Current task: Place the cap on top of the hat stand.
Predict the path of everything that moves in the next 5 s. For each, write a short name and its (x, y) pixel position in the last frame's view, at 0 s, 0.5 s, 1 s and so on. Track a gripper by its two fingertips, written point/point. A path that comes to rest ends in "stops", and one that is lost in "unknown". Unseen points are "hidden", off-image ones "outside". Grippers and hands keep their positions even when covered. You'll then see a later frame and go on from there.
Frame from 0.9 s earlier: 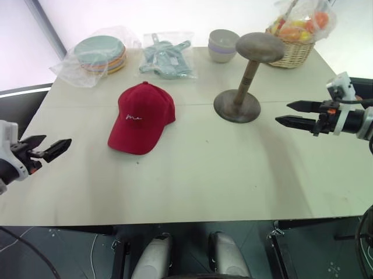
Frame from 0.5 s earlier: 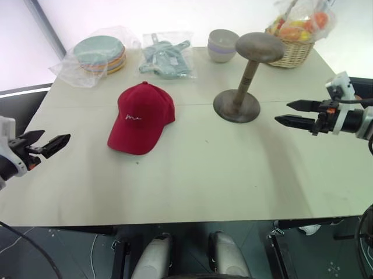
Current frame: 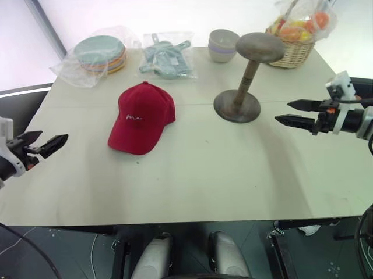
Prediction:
red baseball cap: (142, 117) (142, 117) (142, 117) (142, 117) (142, 117) (142, 117) (146, 108) (142, 88) (191, 1) (259, 28) (266, 57)
left gripper: (43, 131)/(68, 135) (34, 125)/(62, 131) (77, 124)/(94, 139) (120, 122)/(125, 147) (116, 129)/(119, 153) (132, 129)/(134, 151) (139, 126)/(138, 129) (135, 102)/(134, 106) outside (261, 42)/(261, 46) (273, 69)/(273, 75)
right gripper: (287, 104)/(274, 117) (277, 101)/(267, 117) (261, 105)/(253, 123) (245, 109)/(240, 129) (253, 107)/(245, 127) (253, 106)/(244, 126) (255, 105)/(245, 124) (262, 102)/(251, 121) (307, 79)/(290, 96) (331, 78)/(311, 95) (332, 83)/(311, 99)

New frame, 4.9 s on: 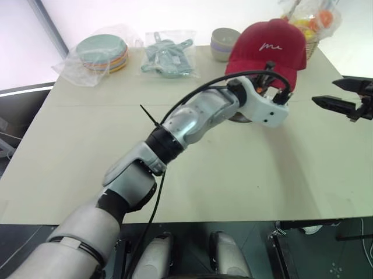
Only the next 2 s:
red baseball cap: (266, 54) (265, 68) (262, 72) (261, 74) (255, 75)
left gripper: (272, 65)/(272, 71) (278, 84)/(277, 89) (281, 87)/(279, 94) (262, 62)/(270, 89) (218, 11)/(240, 35)

